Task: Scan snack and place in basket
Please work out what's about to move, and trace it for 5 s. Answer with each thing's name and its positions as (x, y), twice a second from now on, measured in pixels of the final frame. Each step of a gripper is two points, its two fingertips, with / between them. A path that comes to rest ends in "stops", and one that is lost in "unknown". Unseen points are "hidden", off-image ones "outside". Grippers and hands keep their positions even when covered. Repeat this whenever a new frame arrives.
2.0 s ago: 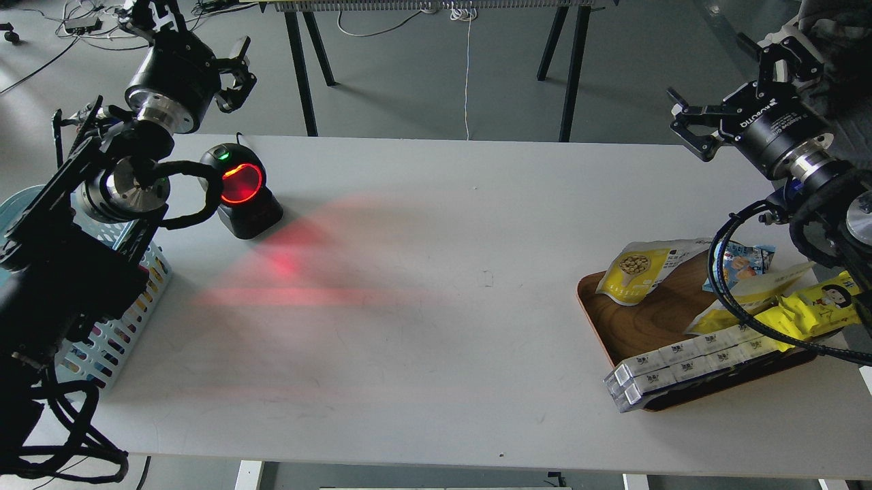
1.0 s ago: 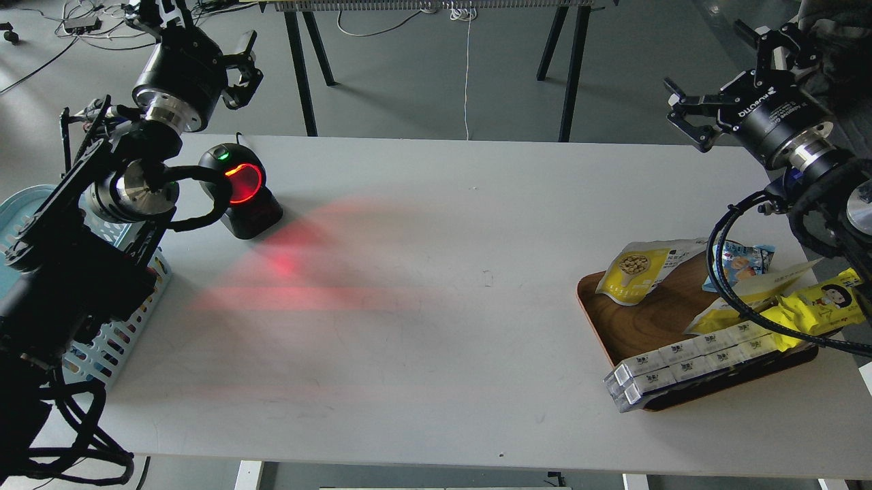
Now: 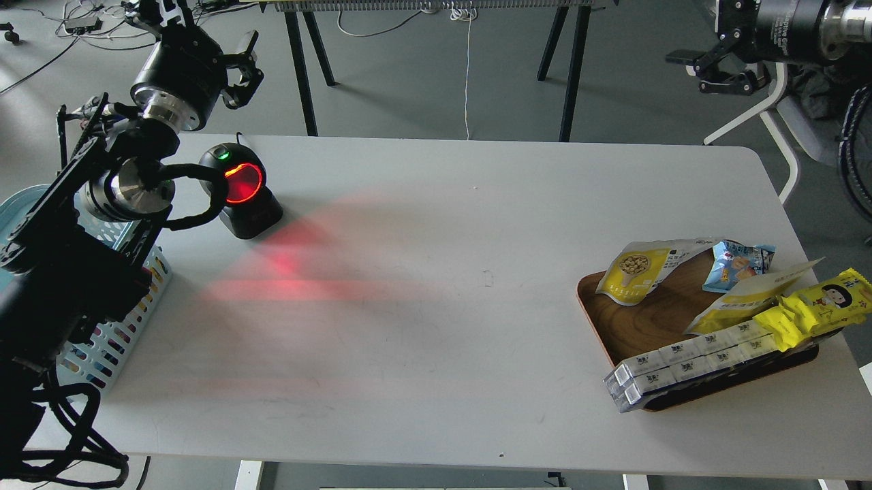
yellow and white snack pouch: (646, 268) (646, 268) (646, 268) (644, 267) (642, 261) (648, 235) (599, 183) (449, 214) (416, 261) (432, 259) (432, 259)
robot's left gripper: outside/(263, 45) outside/(251, 38) outside/(251, 51) outside/(243, 56) (184, 3)/(240, 59) (181, 3)/(238, 59) (179, 1)/(236, 57) outside/(221, 54) outside/(219, 52) stops
robot's right gripper: outside/(668, 56) (676, 103)/(705, 175) (676, 193)/(694, 256) (639, 229)/(644, 253) (663, 236)/(663, 236) (684, 199)/(684, 199) (608, 117)/(608, 117) (459, 173)/(459, 173) (429, 220)/(429, 221) (431, 187)/(443, 244) (417, 116)/(429, 186)

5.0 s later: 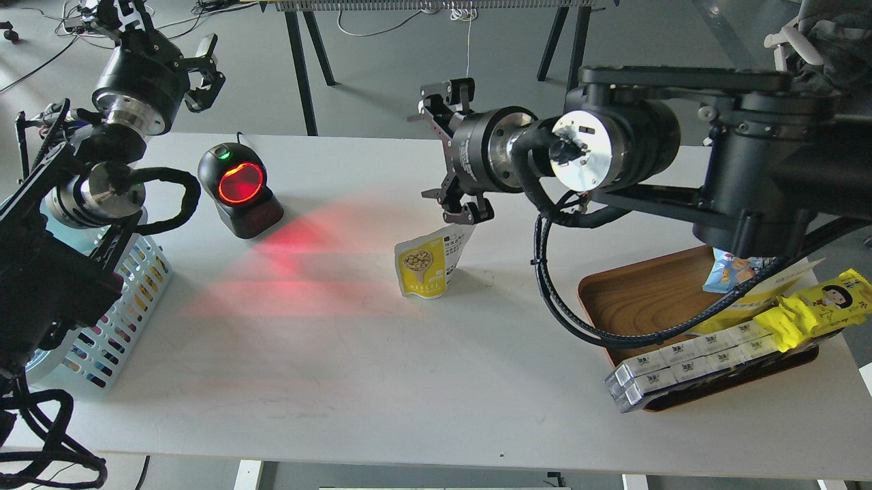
yellow and white snack pouch: (432, 259) (432, 259) (432, 259) (432, 259) (432, 259) (433, 259) (432, 258) (408, 213) (340, 205) (326, 206) (331, 203)
robot's left gripper: outside/(220, 48) outside outside/(156, 5) (372, 182)/(325, 142) (426, 233)/(380, 190) (429, 243)/(406, 222) (422, 250)/(422, 250) (399, 202)/(399, 202) (310, 190)/(310, 190) (288, 200)/(288, 200) (292, 202)/(292, 202)
robot's right gripper: (418, 114)/(429, 184) outside/(627, 22) outside/(707, 44) (774, 25)/(705, 74) (749, 39)/(684, 86) (734, 43)/(670, 90) stops

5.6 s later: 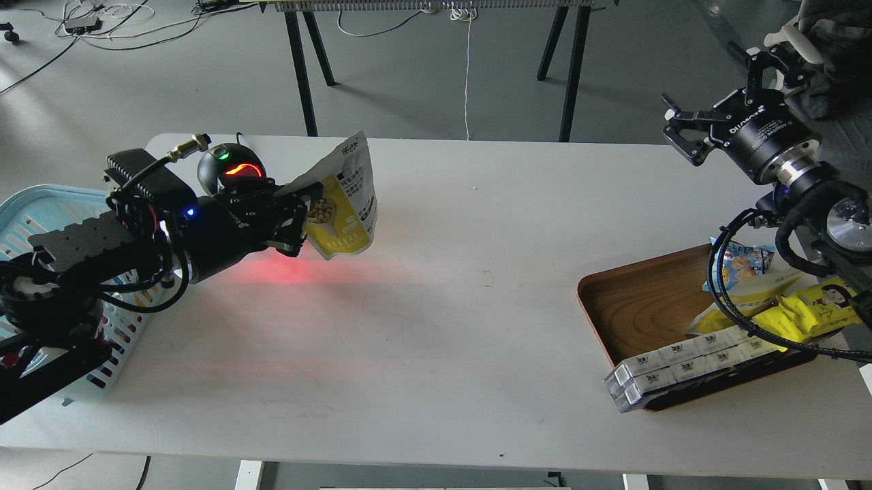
yellow and white snack pouch: (337, 199) (329, 202) (304, 206) (271, 175) (164, 84) (74, 100) (16, 189) (5, 265) (14, 303) (19, 327) (19, 327)
robot's left gripper: (312, 186)/(312, 186) (296, 200)/(296, 200) (279, 189)/(279, 189) (288, 182)/(288, 182) (167, 57)/(167, 57) outside outside outside outside outside outside
robot's right gripper: (727, 47)/(666, 95) (727, 48)/(666, 96) (727, 48)/(666, 96) (726, 47)/(665, 95) (725, 45)/(664, 93) (710, 47)/(651, 95) (708, 48)/(649, 96) (706, 50)/(647, 98) (706, 50)/(648, 98) (705, 52)/(647, 100) (695, 53)/(638, 101)

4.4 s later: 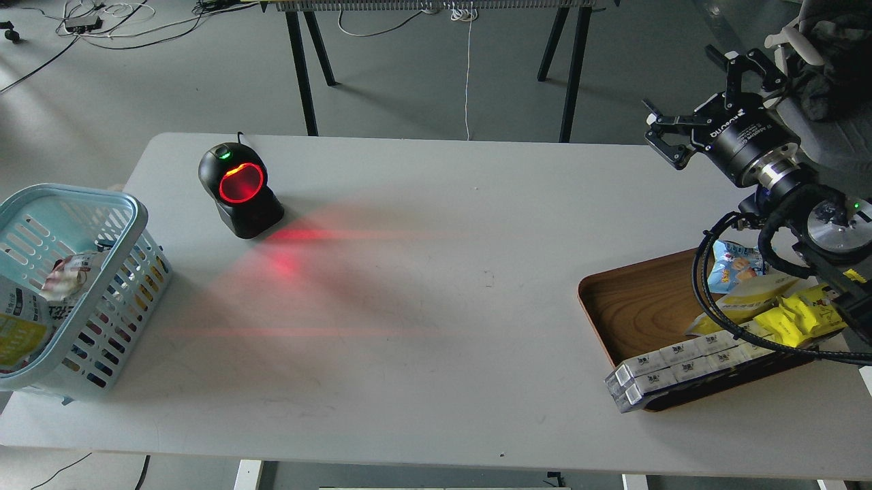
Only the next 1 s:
robot's left gripper: outside outside outside/(204, 46)

